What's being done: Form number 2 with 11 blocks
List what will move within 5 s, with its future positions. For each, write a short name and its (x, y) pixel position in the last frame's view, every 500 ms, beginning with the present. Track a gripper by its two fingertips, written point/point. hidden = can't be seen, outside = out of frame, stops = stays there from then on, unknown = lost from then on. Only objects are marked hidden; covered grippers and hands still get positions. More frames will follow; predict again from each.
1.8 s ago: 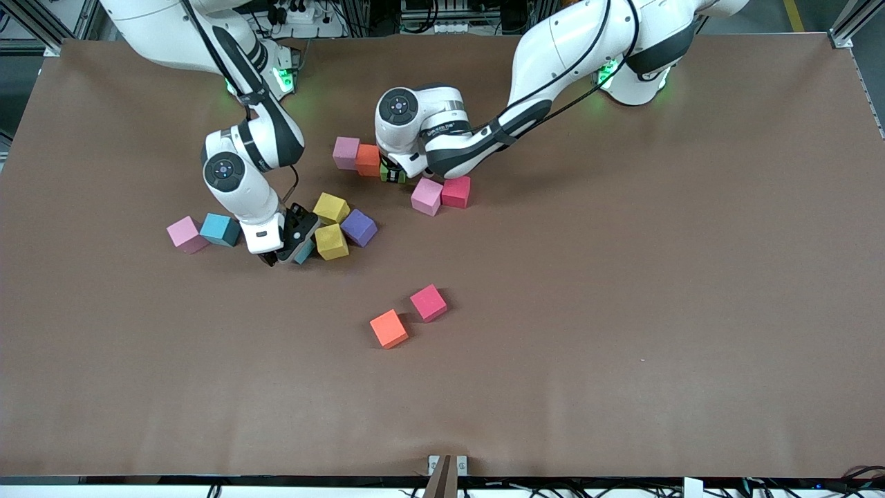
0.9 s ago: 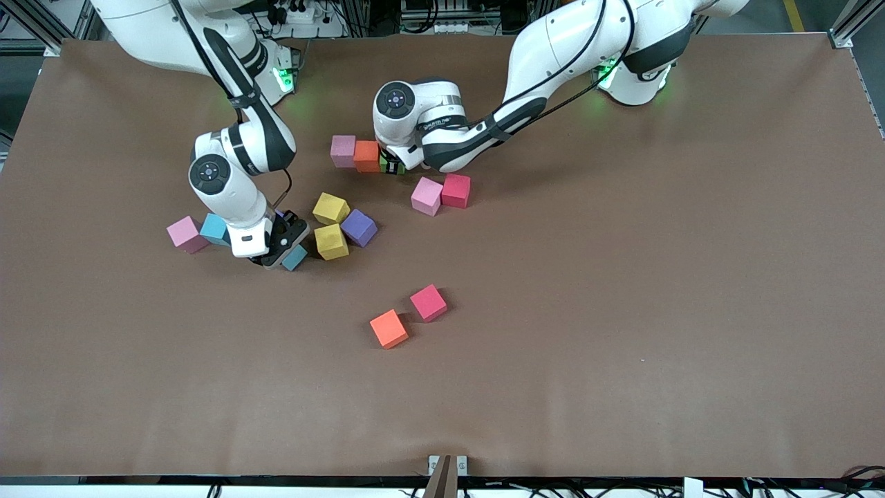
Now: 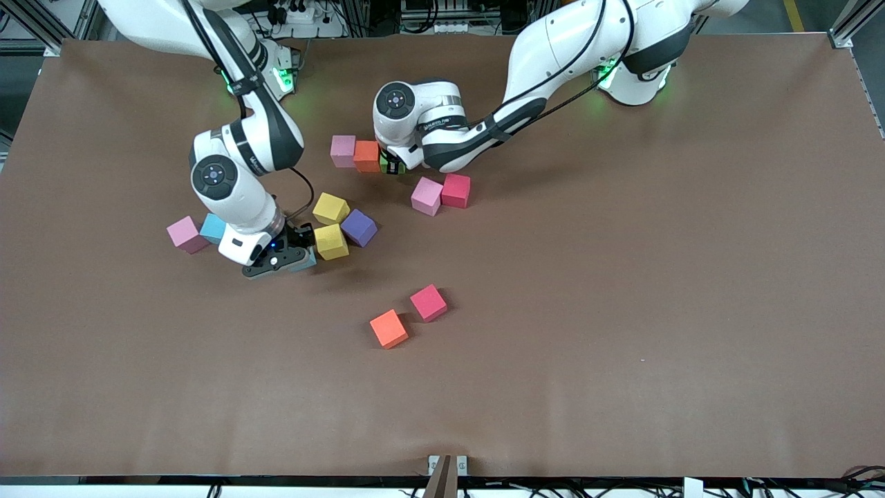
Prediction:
teal block: (301, 255) (315, 252) (326, 247) (339, 239) (350, 233) (361, 227) (362, 226) (348, 232) (339, 236) (352, 229) (371, 206)
robot's left gripper: (393, 166)/(394, 146) (393, 168)/(395, 143) (394, 170)/(396, 140) (389, 164)/(392, 134) (389, 165)/(392, 134) (389, 164)/(392, 133) (388, 167)/(391, 136) (385, 164)/(388, 132) (379, 152)/(384, 119) (393, 154)/(399, 118) (419, 179)/(424, 143)
robot's right gripper: (285, 259)/(306, 252) (301, 252)/(322, 250) (313, 247)/(334, 247) (328, 235)/(349, 236) (339, 228)/(361, 230) (347, 223)/(368, 225) (353, 219)/(375, 221) (337, 226)/(358, 229) (326, 231)/(348, 234) (335, 226)/(357, 228) (359, 202)/(381, 203)

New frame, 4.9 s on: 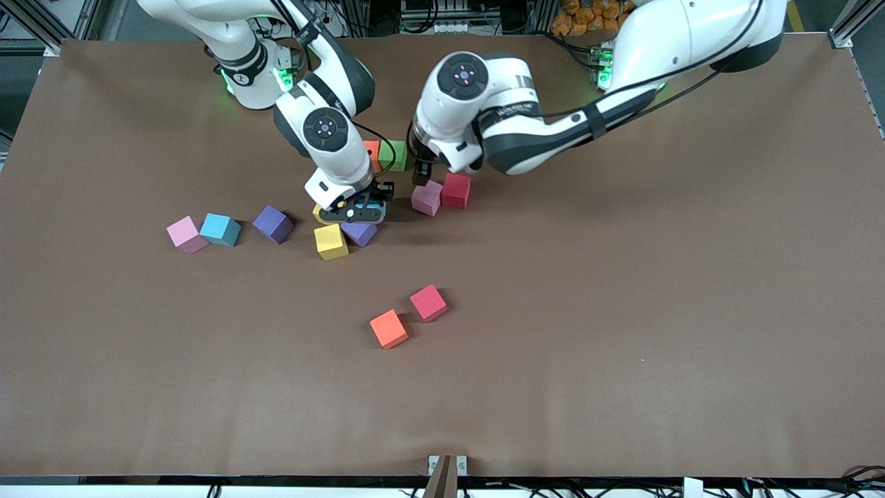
teal block: (371, 208) (375, 199) (383, 186) (389, 179) stops
robot's left gripper: (415, 175)/(420, 139) (443, 204)/(447, 167) (451, 206)/(463, 172) (452, 197)/(471, 168) (455, 197)/(479, 169) (455, 199)/(473, 168) (453, 202)/(459, 167) (455, 200)/(461, 166) stops
robot's right gripper: (358, 203)/(380, 204) (361, 199)/(382, 199) (375, 183)/(396, 183) (376, 180)/(396, 180) (380, 179)/(400, 179) (380, 177)/(399, 178) (380, 178)/(400, 178) (373, 177)/(406, 177) (368, 189)/(402, 191) (326, 226)/(362, 231) (311, 244)/(347, 244)

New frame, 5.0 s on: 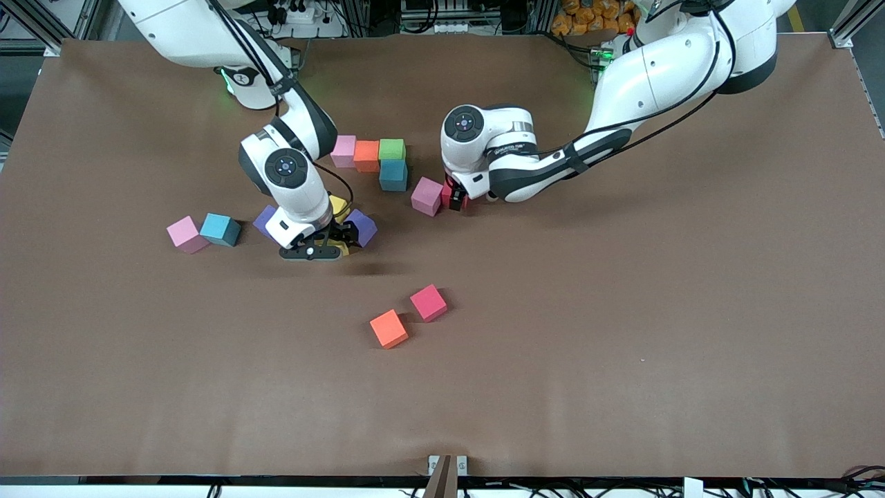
red block: (455, 191) (455, 191) (455, 191) (455, 191) (455, 191) (458, 196) (454, 202) (443, 206) (440, 202) (437, 204) (428, 206)
yellow block: (332, 242) (332, 242) (332, 242) (328, 242) (324, 243) (324, 243) (320, 254) (288, 273) (269, 273) (244, 272) (209, 285)
robot's left gripper: (458, 203)/(466, 171) (457, 203)/(465, 173) (459, 201)/(464, 180) (459, 201)/(464, 180) (459, 201)/(464, 180) (461, 207)/(466, 187) (457, 212)/(465, 192) (440, 214)/(456, 198) (422, 196)/(445, 190) (419, 203)/(443, 202) (407, 202)/(432, 204)
robot's right gripper: (310, 245)/(347, 244) (311, 245)/(347, 243) (308, 246)/(344, 244) (301, 248)/(337, 247) (296, 247)/(332, 248) (308, 242)/(334, 245) (308, 252)/(330, 255) (279, 269)/(299, 274) (263, 268)/(281, 278) (236, 262)/(251, 277) (202, 276)/(214, 293)

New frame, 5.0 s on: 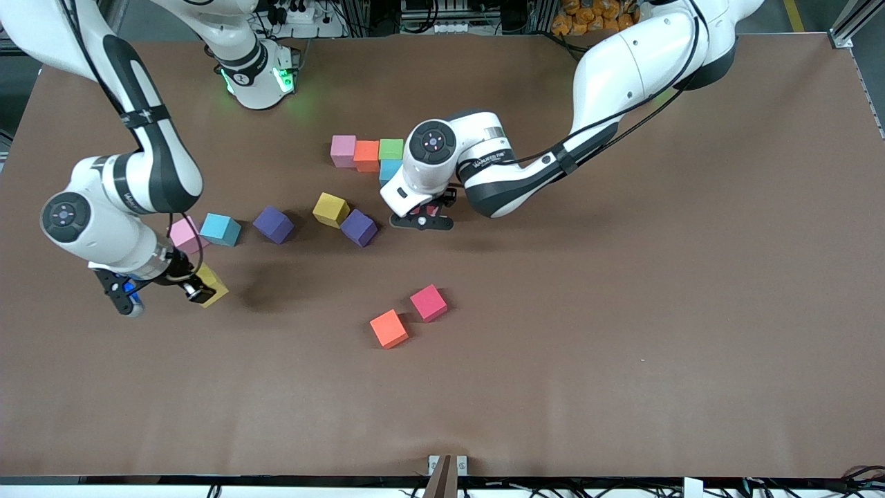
red block: (427, 206) (416, 209) (407, 209) (398, 201) (400, 201) (400, 202) (398, 200) stops
robot's left gripper: (407, 202)/(432, 204) (403, 204)/(427, 209) (394, 208)/(418, 213) (388, 201)/(410, 207) (385, 204)/(408, 207) (377, 213)/(401, 214) (378, 212)/(401, 211) (379, 208)/(402, 209) stops

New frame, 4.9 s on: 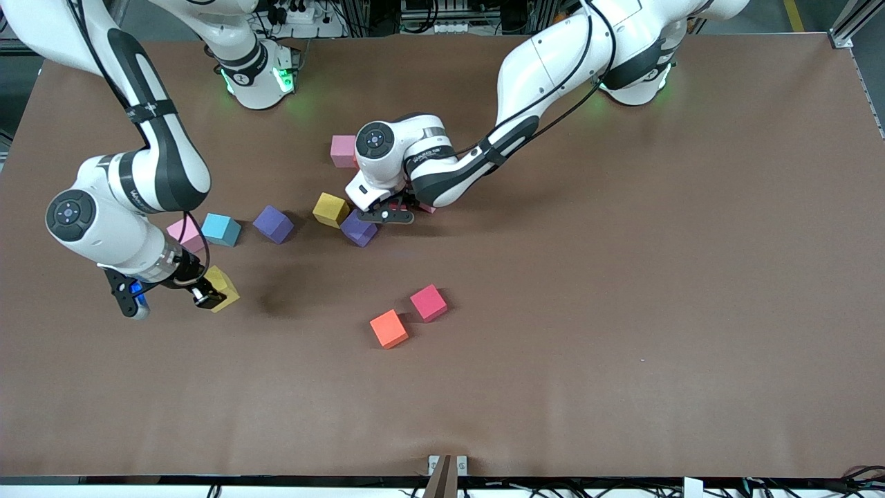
yellow block: (217, 289) (218, 289) (219, 289) (219, 289) (219, 289) (219, 289) (219, 289) (225, 287) (266, 276) (310, 253) (343, 221)
robot's left gripper: (383, 204)/(405, 205) (382, 203)/(405, 204) (382, 202)/(404, 203) (382, 202)/(404, 203) (380, 202)/(406, 204) (377, 201)/(409, 203) (375, 202)/(409, 203) (382, 198)/(419, 197) (409, 210)/(451, 209) (463, 242)/(508, 244) (537, 245)/(586, 253)
robot's right gripper: (211, 281)/(221, 299) (212, 281)/(222, 299) (212, 281)/(222, 299) (212, 281)/(222, 300) (212, 281)/(222, 300) (212, 281)/(222, 300) (212, 281)/(222, 299) (213, 281)/(224, 299) (244, 277)/(252, 298) (318, 240)/(325, 260) (340, 208)/(345, 230)

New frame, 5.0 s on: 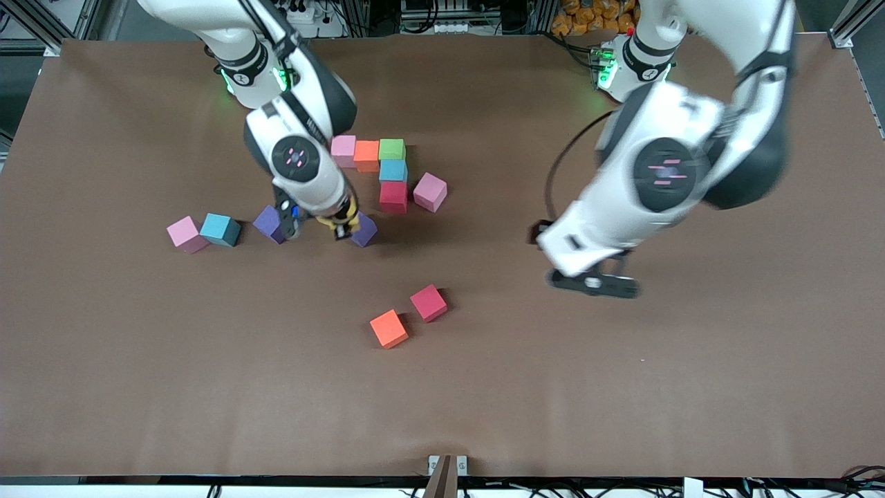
yellow block: (344, 219) (357, 184) (351, 194) (351, 199) (350, 201) (340, 205) (339, 206) (346, 202) (351, 204) (357, 205) (361, 198)
robot's left gripper: (545, 246)/(595, 253) (666, 229)/(723, 225) (719, 225)/(778, 216) (713, 218)/(773, 211) (707, 219)/(765, 214) (706, 213)/(767, 210) (713, 205)/(774, 202) (731, 195)/(789, 189) stops
robot's right gripper: (344, 204)/(348, 226) (355, 173)/(359, 194) (348, 185)/(349, 206) (352, 189)/(353, 210) (350, 192)/(351, 212) (337, 198)/(339, 218) (336, 199)/(338, 219) (347, 193)/(348, 213) (353, 195)/(353, 215) (356, 198)/(356, 218) (365, 189)/(364, 208)

